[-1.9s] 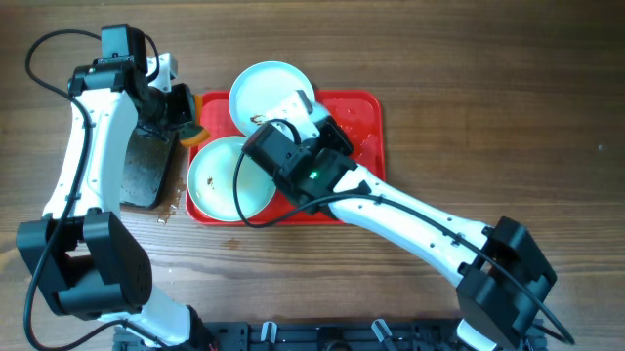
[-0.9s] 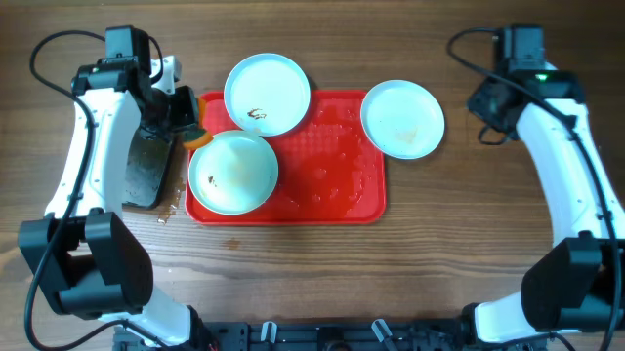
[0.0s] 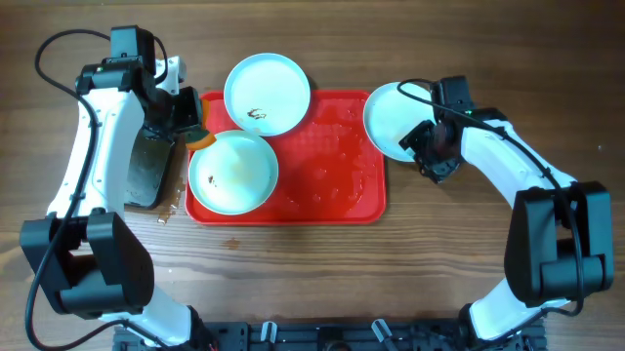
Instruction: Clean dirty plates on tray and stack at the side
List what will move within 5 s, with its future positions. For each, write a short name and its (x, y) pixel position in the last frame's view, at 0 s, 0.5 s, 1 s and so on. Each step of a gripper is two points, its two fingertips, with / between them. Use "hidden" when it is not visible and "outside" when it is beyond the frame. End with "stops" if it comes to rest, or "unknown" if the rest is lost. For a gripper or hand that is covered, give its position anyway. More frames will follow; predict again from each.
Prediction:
light blue plate: (405, 122) (403, 119) (399, 126) (478, 138) (492, 140) stops
orange and green sponge: (200, 127) (200, 130) (200, 131) (200, 131) (191, 132) (155, 140) (138, 158) (140, 161) (154, 154) (168, 148) (182, 143)
robot's left gripper: (198, 122)/(198, 122) (198, 124)/(198, 124) (198, 126)/(198, 126) (198, 126)/(198, 126) (198, 125)/(198, 125) (133, 135)/(133, 135) (147, 150)/(147, 150) (135, 158)/(135, 158) (153, 154)/(153, 153) (151, 131)/(152, 131) (218, 137)/(218, 137)
robot's right gripper: (408, 149)/(426, 170) (412, 153)/(420, 164) (426, 159)/(427, 159) (513, 176)/(513, 176) (510, 140)/(536, 174) (385, 137)/(412, 146) (333, 154)/(362, 154) (327, 162)/(355, 160) (328, 164)/(356, 162) (314, 163)/(343, 159) (274, 193)/(299, 191)

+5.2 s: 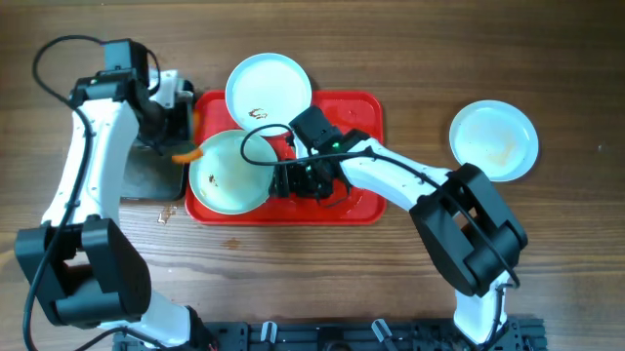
pale green plate: (233, 173) (233, 173) (235, 172) (253, 168) (285, 159) (298, 154) (300, 158) (303, 161) stops
white plate with brown stain: (269, 95) (269, 95) (269, 95) (272, 88) (277, 75) (278, 68) stops
orange and green sponge: (187, 140) (174, 143) (177, 142) (212, 139) (264, 141) (277, 149) (280, 154) (285, 159) (302, 163) (312, 181) (299, 164)
robot's left gripper: (190, 134)/(191, 134) (171, 135)/(171, 135) (173, 135)/(173, 135) (209, 135)/(209, 135) (268, 129)/(269, 129) (295, 147)/(295, 147) (303, 157)/(303, 157) (268, 156)/(268, 156) (311, 158)/(311, 158) (318, 184)/(318, 184) (283, 150)/(283, 150)
robot's right gripper: (271, 193)/(296, 195) (266, 193)/(276, 195) (272, 186)/(274, 187) (283, 192)/(283, 192) (331, 172)/(331, 172) (335, 175)/(335, 176) (338, 180)/(339, 180) stops

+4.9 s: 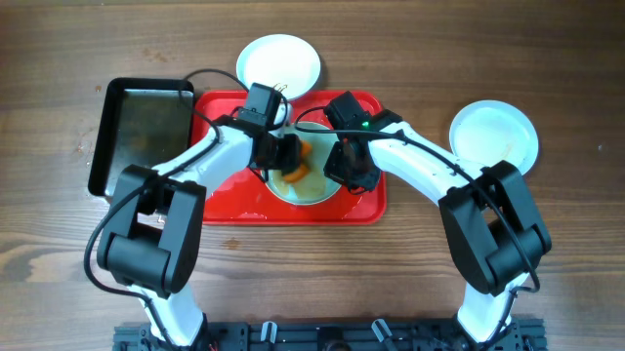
pale green plate: (304, 163) (302, 167) (300, 172) (301, 171) (302, 173) (316, 158) (336, 176) (334, 176) (334, 176) (325, 172) (321, 171)
orange and green sponge: (297, 162) (305, 173) (314, 184) (286, 168) (265, 168) (219, 164) (218, 162) (218, 164) stops
robot's left gripper: (293, 159)/(293, 159) (268, 168)/(268, 168) (319, 186)/(319, 186) (278, 159)/(278, 159) (259, 163)/(260, 163) (215, 155)/(215, 155) (212, 153)/(212, 153) (213, 156)/(213, 156) stops
robot's right gripper: (343, 182)/(343, 182) (342, 185)/(342, 185) (343, 186)/(343, 186) (343, 185)/(343, 185) (342, 185)/(343, 185) (356, 164)/(356, 164) (397, 158)/(398, 159) (343, 179)/(367, 189) (355, 199)/(378, 214) (346, 192)/(365, 205) (356, 191)/(356, 192)

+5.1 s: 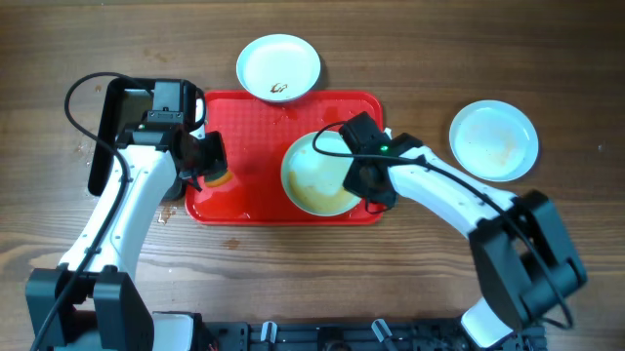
pale green plate: (324, 174) (328, 172) (329, 172) (331, 172) (326, 161) (326, 154) (328, 157) (327, 157) (324, 159) (331, 160) (329, 159)
robot's right gripper: (363, 191)/(364, 191) (367, 162)/(393, 173) (350, 187)/(367, 198) (369, 187)/(377, 194) (360, 177)/(360, 177) (369, 173)/(369, 173) (362, 161)/(392, 177) (349, 181)/(365, 198) (352, 187)/(353, 187) (380, 166)/(380, 167) (350, 148)/(374, 154)

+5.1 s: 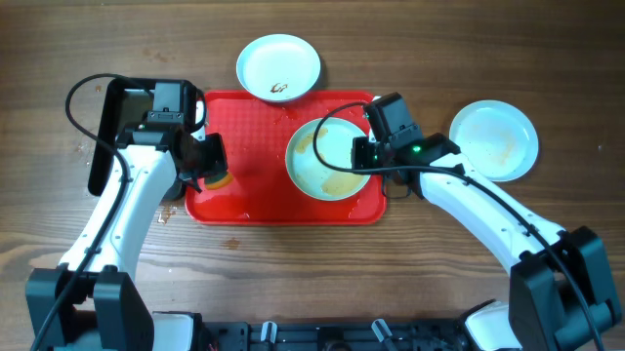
pale green plate: (329, 159) (320, 158) (310, 157) (304, 156) (312, 159) (320, 161) (321, 162) (322, 156) (331, 142) (356, 129) (363, 106)
orange and green sponge: (218, 169) (218, 169) (218, 169) (218, 169) (218, 169) (218, 169) (218, 169) (218, 169) (218, 169) (212, 165) (186, 163)
robot's left gripper: (214, 162)/(214, 162) (214, 162)/(214, 162) (214, 162)/(214, 162) (214, 162)/(214, 162) (214, 162)/(214, 162) (214, 162)/(214, 162) (214, 162)/(214, 162) (214, 162)/(214, 162) (214, 162)/(214, 162) (213, 156)/(213, 156) (173, 154)/(173, 154)
robot's right gripper: (357, 154)/(366, 154) (350, 170)/(371, 171) (346, 169)/(369, 173) (343, 166)/(343, 166) (370, 156)/(370, 156) (363, 158)/(377, 163) (362, 175)/(363, 175) (366, 171)/(366, 171) (371, 150)/(371, 150) (403, 134)/(404, 134) (413, 91)/(414, 91)

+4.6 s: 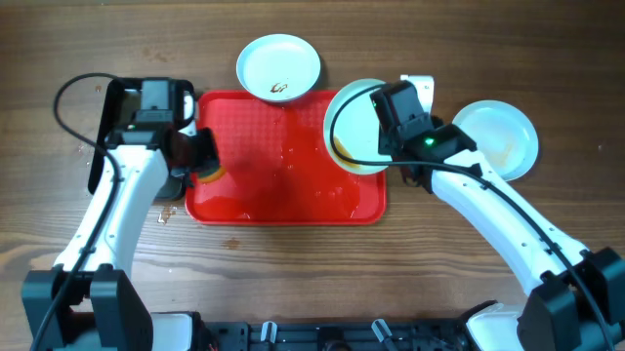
pale green plate: (362, 127) (363, 100) (350, 110) (342, 117) (389, 111) (473, 121) (498, 137) stops
orange and green sponge: (210, 164) (180, 163) (185, 162) (188, 162) (190, 162) (191, 163) (191, 163) (191, 163) (191, 163) (193, 162) (199, 160)
robot's left gripper: (207, 156)/(207, 155) (174, 158)/(174, 158) (184, 157)/(184, 157) (184, 157)/(185, 157) (186, 157)/(186, 157) (187, 159)/(187, 159) (188, 159)/(188, 159) (188, 159)/(188, 159) (188, 158)/(188, 158) (187, 158)/(187, 158) (199, 154)/(199, 154)
robot's right gripper: (409, 126)/(409, 126) (409, 92)/(410, 92) (388, 93)/(388, 92) (359, 95)/(359, 95) (425, 115)/(425, 115) (534, 133)/(534, 133) (526, 170)/(531, 177) (513, 131)/(532, 152) (360, 102)/(392, 107) (315, 125)/(341, 121) (280, 122)/(299, 112)

